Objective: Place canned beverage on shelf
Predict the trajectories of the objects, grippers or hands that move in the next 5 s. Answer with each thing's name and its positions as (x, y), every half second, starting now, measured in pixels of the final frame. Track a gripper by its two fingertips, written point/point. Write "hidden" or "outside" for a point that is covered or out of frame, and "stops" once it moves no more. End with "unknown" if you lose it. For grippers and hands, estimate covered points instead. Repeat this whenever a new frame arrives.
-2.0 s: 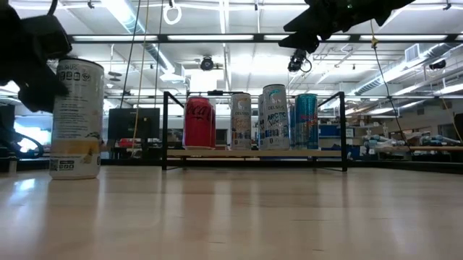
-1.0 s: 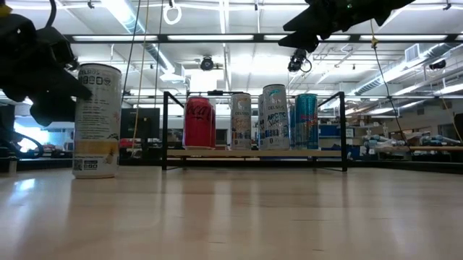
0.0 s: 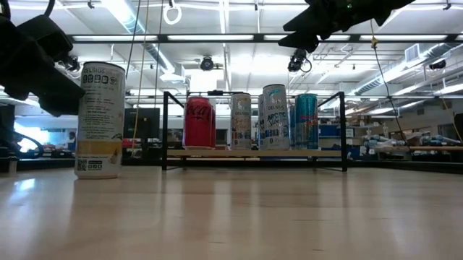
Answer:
white and orange Celsius can: (101, 120) (105, 121) (114, 120) (117, 108) (119, 63) (131, 34) (153, 33) (174, 30) (194, 28) (204, 30) (201, 34)
robot's left gripper: (99, 112)/(82, 94) (116, 115)/(102, 100) (130, 124)/(120, 108) (136, 108)/(123, 89) (140, 69)/(117, 41) (153, 29)/outside (179, 36)/(148, 2) (202, 21)/outside (221, 21)/outside (227, 23)/outside (220, 29)/outside
robot's right gripper: (283, 29)/(278, 44) (283, 29)/(278, 44) (283, 29)/(278, 44) (281, 31)/(279, 47) (280, 14)/(273, 34) outside/(242, 10) outside/(225, 4) outside outside outside outside

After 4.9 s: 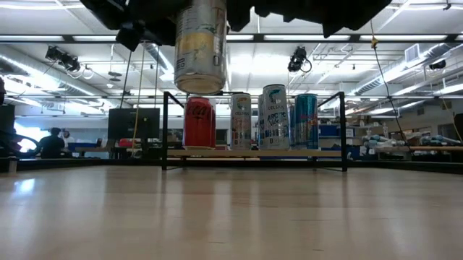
white and orange Celsius can: (202, 33) (195, 36) (197, 37) (202, 28) (215, 27) (243, 11) (247, 29) (236, 72) (236, 94) (239, 101) (240, 112)
robot's left gripper: (223, 27)/outside (219, 30)/outside (221, 32)/(187, 2) (229, 23)/outside (230, 27)/outside (224, 11)/outside (222, 16)/outside (202, 13)/outside (197, 14)/outside (196, 15)/outside (195, 17)/outside
robot's right gripper: outside outside outside outside outside outside outside/(250, 2) (225, 37)/(240, 43) (227, 68)/(245, 71) (230, 74)/(248, 77) (226, 78)/(245, 80)

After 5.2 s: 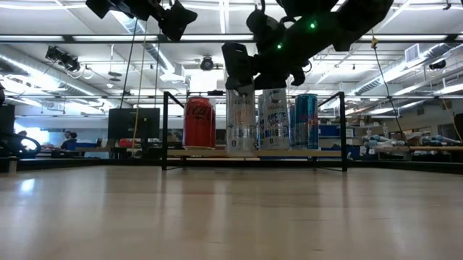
white and orange Celsius can: (241, 117) (237, 133) (237, 132) stops
robot's left gripper: (195, 17)/outside (196, 17)/outside (197, 20)/outside (201, 31)/(180, 9) (206, 45)/(194, 30) (214, 43)/(208, 25) (235, 60)/(237, 43) (243, 81)/(247, 66) (238, 99)/(242, 85) (235, 111)/(240, 99) (233, 120)/(237, 107)
robot's right gripper: (229, 85)/(249, 87) (225, 101)/(245, 102) (223, 103)/(245, 103) (218, 102)/(244, 103) (222, 59)/(248, 63) outside outside outside stops

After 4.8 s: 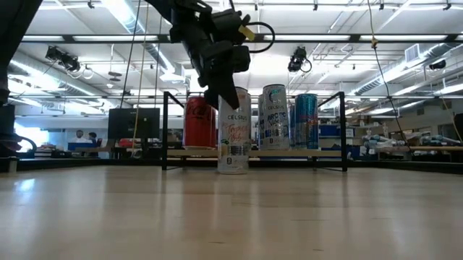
white and orange Celsius can: (234, 131) (234, 131) (234, 131) (243, 88) (241, 84) (240, 97) (240, 107) (240, 111) (239, 112) (238, 115) (237, 116)
robot's left gripper: (234, 119)/(237, 107) (234, 119)/(237, 107) (235, 118)/(237, 109) (243, 72)/(242, 61) (242, 71)/(240, 64) (239, 81)/(238, 72) (241, 98)/(239, 91) (240, 100)/(238, 93) (240, 99)/(238, 93) (238, 106)/(238, 100) (238, 106)/(237, 100)

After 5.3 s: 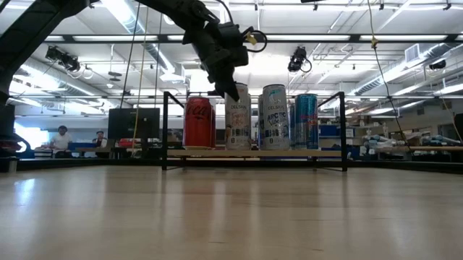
robot's left gripper: (239, 106)/(238, 99) (240, 88)/(240, 79) (216, 88)/(216, 77) (224, 98)/(220, 88) (228, 97)/(225, 88) (221, 98)/(217, 87) (213, 77)/(208, 62) (194, 9)/outside outside outside outside
robot's right gripper: outside/(301, 3) outside/(301, 3) outside/(301, 3) outside/(299, 2) outside/(299, 2) outside/(299, 2) outside outside outside outside/(375, 0) outside/(365, 35)

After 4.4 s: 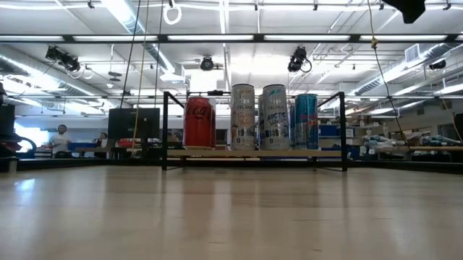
robot's left gripper: outside outside outside (116, 22)/outside (118, 46)/(52, 16) (108, 69)/(38, 40) (154, 90)/(122, 62) (148, 92)/(116, 77) (153, 90)/(137, 81) (146, 94)/(119, 83) (130, 55)/(97, 31)
robot's right gripper: outside outside/(365, 31) (395, 23)/(364, 58) (401, 40)/(366, 74) (401, 48)/(366, 79) stops

